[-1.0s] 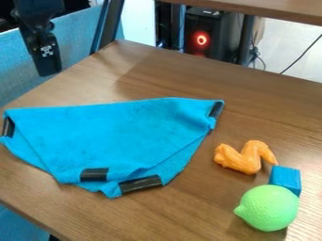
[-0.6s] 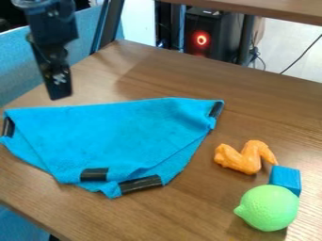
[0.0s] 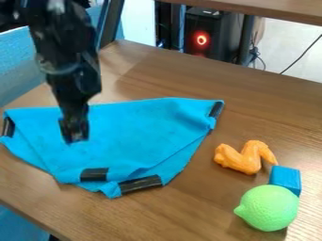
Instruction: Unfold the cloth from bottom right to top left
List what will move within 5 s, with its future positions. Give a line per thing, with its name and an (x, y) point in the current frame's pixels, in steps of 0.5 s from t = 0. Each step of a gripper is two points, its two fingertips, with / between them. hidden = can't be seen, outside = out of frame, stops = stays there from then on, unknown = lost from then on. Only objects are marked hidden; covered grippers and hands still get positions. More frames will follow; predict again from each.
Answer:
blue cloth with black tape: (109, 140) (109, 140) (109, 140) (109, 140) (109, 140) (109, 140) (108, 140) (108, 138) (111, 131) (107, 134) (104, 136)
black robot gripper: (76, 142)/(73, 135) (66, 165)/(67, 156) (58, 178)/(61, 168) (68, 182)/(71, 172) (75, 186)/(78, 176) (80, 189)/(83, 179) (81, 188)/(85, 171) (78, 169)/(82, 156) (78, 132)/(77, 126) (70, 134)/(70, 128) (70, 123)/(69, 118)

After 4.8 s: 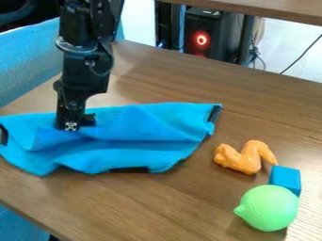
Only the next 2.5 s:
blue cloth with black tape: (105, 137) (103, 133) (104, 123) (105, 119) stops
black robot gripper: (68, 131)/(68, 126) (72, 112)/(72, 106) (80, 84)/(79, 79) (85, 63)/(83, 59) (88, 60)/(82, 54) (90, 62)/(79, 53)

